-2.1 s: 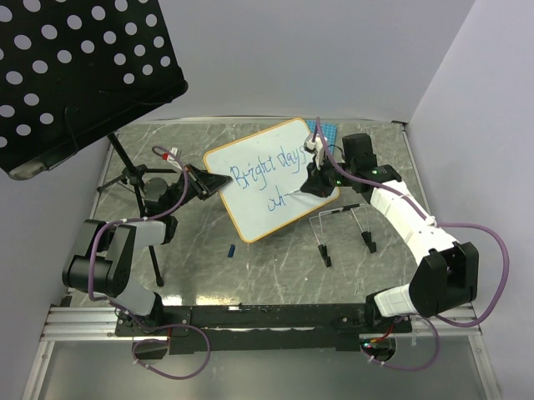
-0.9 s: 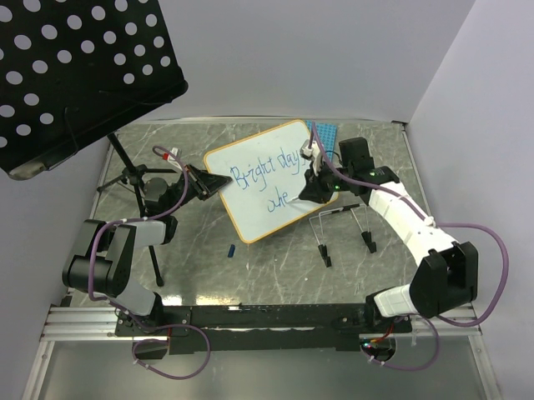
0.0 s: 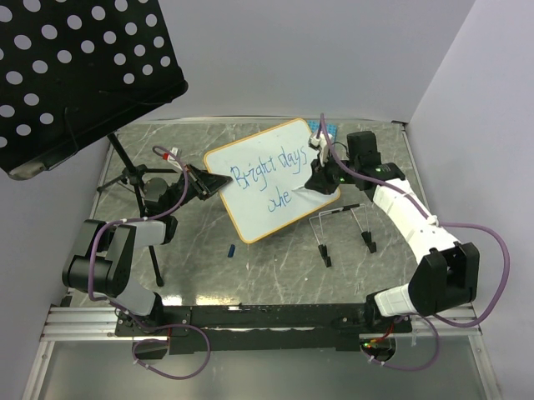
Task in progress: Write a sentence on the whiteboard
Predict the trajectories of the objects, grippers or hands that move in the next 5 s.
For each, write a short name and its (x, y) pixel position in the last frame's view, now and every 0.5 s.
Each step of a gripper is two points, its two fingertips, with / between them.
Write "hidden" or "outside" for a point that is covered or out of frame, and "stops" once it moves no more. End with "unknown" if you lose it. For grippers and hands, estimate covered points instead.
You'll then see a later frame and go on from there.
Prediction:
white marker pen: (308, 186) (306, 186) (306, 190) (308, 189) (309, 184) (309, 186) (312, 192) (317, 183) (319, 176) stops
robot's right gripper: (306, 185)/(307, 183) (304, 185)/(305, 183) (304, 190)/(305, 188) (307, 189)/(308, 187) (306, 182)/(307, 180) (306, 186)/(307, 184) (311, 191)/(312, 189) (314, 183)/(316, 181) (316, 174)/(318, 172) stops

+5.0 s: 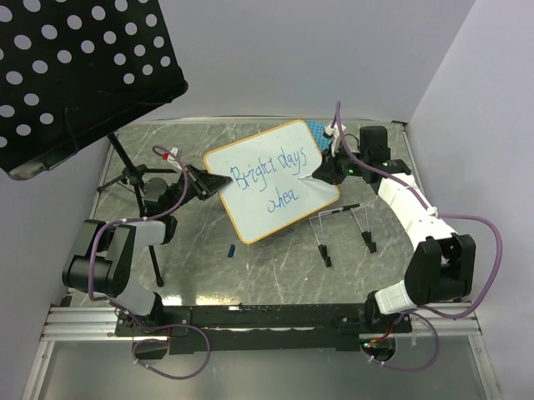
white marker pen: (315, 175) (317, 182) (318, 187) (317, 183) (314, 181) (314, 188) (315, 189) (315, 185) (316, 183) (318, 186) (320, 186)
robot's right gripper: (313, 174)/(315, 172) (315, 182)/(316, 180) (316, 188)/(317, 187) (315, 182)/(316, 180) (310, 181)/(312, 180) (311, 188)/(312, 186) (312, 190)/(313, 188) (313, 186)/(314, 184) (313, 182)/(315, 180) (314, 185)/(315, 184) (319, 185)/(320, 183)

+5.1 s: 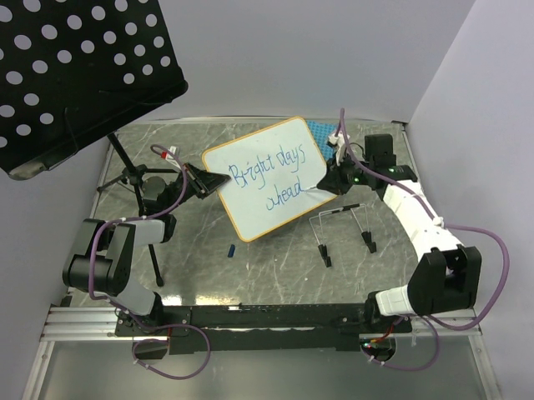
yellow-framed whiteboard: (270, 177) (271, 168) (274, 162) (290, 167) (311, 178) (324, 194) (330, 199) (333, 201) (332, 202) stops
white marker pen: (320, 186) (347, 173) (372, 163) (381, 165) (384, 165) (383, 165) (382, 166) stops
robot's left gripper: (229, 176)/(229, 176) (228, 175)/(229, 175) (227, 163)/(227, 163) (246, 172)/(246, 172) (267, 174)/(267, 174) (288, 194)/(288, 194) (291, 193)/(291, 193) (299, 201)/(299, 201) (295, 205)/(295, 206) (293, 207)/(294, 207) (288, 212)/(293, 214)
robot's right gripper: (318, 185)/(320, 183) (334, 168)/(335, 167) (374, 162)/(376, 161) (381, 163)/(383, 162) (381, 164)/(383, 162) (382, 162)/(384, 161) (381, 164)/(382, 162) (379, 165)/(380, 163) stops

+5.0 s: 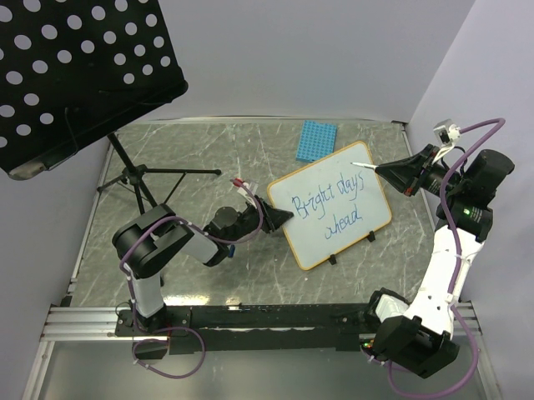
white marker pen: (378, 168) (378, 168) (374, 169) (355, 178) (349, 186) (347, 187) (345, 188) (337, 194) (319, 208) (300, 222) (292, 227)
blue marker cap: (231, 251) (231, 251) (231, 251) (231, 251) (231, 251) (231, 251) (232, 251) (237, 251) (246, 244) (255, 238) (262, 238)
robot's left gripper: (289, 211)/(293, 213) (283, 210)/(295, 217) (267, 206)/(281, 217) (232, 210)/(253, 214) (222, 245)/(231, 246) (223, 252)/(232, 253) (230, 251)/(233, 252) (233, 254)/(236, 254) (235, 254)/(235, 254) (252, 235)/(253, 235) (264, 241)/(264, 242)
robot's right gripper: (377, 167)/(378, 165) (377, 167)/(378, 165) (374, 168)/(376, 166) (353, 178)/(355, 176) (347, 185)/(348, 183) (346, 186)/(347, 184) (345, 186)/(346, 184) (338, 191)/(339, 189) (322, 202)/(323, 200) (295, 224)/(295, 222) (290, 228)/(290, 226)

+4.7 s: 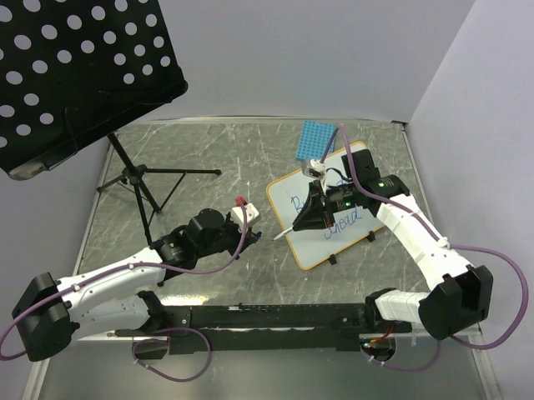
white marker pen: (294, 227) (292, 227) (290, 227) (289, 227) (289, 227) (286, 229) (283, 232) (281, 233) (278, 232) (262, 224) (239, 227)
blue marker cap: (258, 236) (264, 239) (268, 240) (268, 240) (268, 241) (268, 242) (268, 244) (266, 245) (263, 245) (253, 243) (236, 247)
robot's left gripper: (256, 237)/(256, 238) (266, 241)/(266, 242) (266, 243)/(266, 244) (266, 243)/(266, 244) (266, 243)/(266, 244) (266, 243)/(266, 244) (266, 246)/(266, 246) (268, 247)/(268, 247) (264, 247)/(264, 247) (256, 247)/(257, 247) (231, 246)/(232, 246)
robot's right gripper: (292, 227)/(292, 225) (289, 227)/(289, 225) (289, 225)/(289, 223) (288, 225)/(288, 223) (288, 225)/(288, 223) (285, 228)/(285, 226) (280, 234)/(280, 232) (277, 236)/(278, 234) (274, 236)/(274, 234) (289, 209)/(288, 182) (319, 209)/(329, 182)

